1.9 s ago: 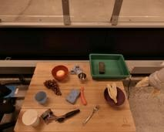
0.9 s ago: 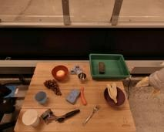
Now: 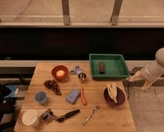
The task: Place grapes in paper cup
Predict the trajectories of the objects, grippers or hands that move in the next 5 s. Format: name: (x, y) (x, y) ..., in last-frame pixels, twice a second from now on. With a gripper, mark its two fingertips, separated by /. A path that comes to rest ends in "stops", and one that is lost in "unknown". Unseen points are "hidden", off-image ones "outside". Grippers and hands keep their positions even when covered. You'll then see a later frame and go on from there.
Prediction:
robot's right gripper: (131, 80)/(146, 89) (114, 75)/(128, 80) (103, 74)/(117, 77) (104, 74)/(118, 78) (102, 75)/(116, 77) (86, 72)/(100, 72) (75, 70)/(89, 68) (74, 71)/(88, 68) (59, 74)/(72, 71) (52, 75)/(65, 71) (49, 78)/(61, 74)

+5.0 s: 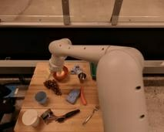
bunch of red grapes: (53, 87) (53, 87) (53, 87) (53, 87) (54, 87) (53, 87) (52, 87) (50, 86) (44, 81) (37, 77) (33, 77)
robot's right gripper: (49, 78)/(61, 74) (45, 82)/(57, 77) (45, 86)/(57, 81) (45, 87)/(57, 82) (46, 89)/(58, 83) (49, 89)/(59, 84) (54, 87)/(56, 86) (54, 85)/(55, 84) (52, 79)/(53, 78) (45, 74)/(46, 74) (39, 79)/(40, 79)

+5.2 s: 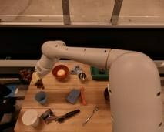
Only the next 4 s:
bunch of red grapes: (31, 79) (31, 79) (26, 86) (21, 93) (18, 100) (21, 105) (23, 109) (24, 111) (25, 114)
robot's right gripper: (39, 80)/(39, 79) (38, 80)/(39, 80) (34, 89)/(35, 89) (30, 94)/(31, 93) (24, 102)/(25, 102) (24, 109)/(25, 108) (28, 113)/(30, 111) (23, 117)/(35, 109) (22, 118)/(38, 107)

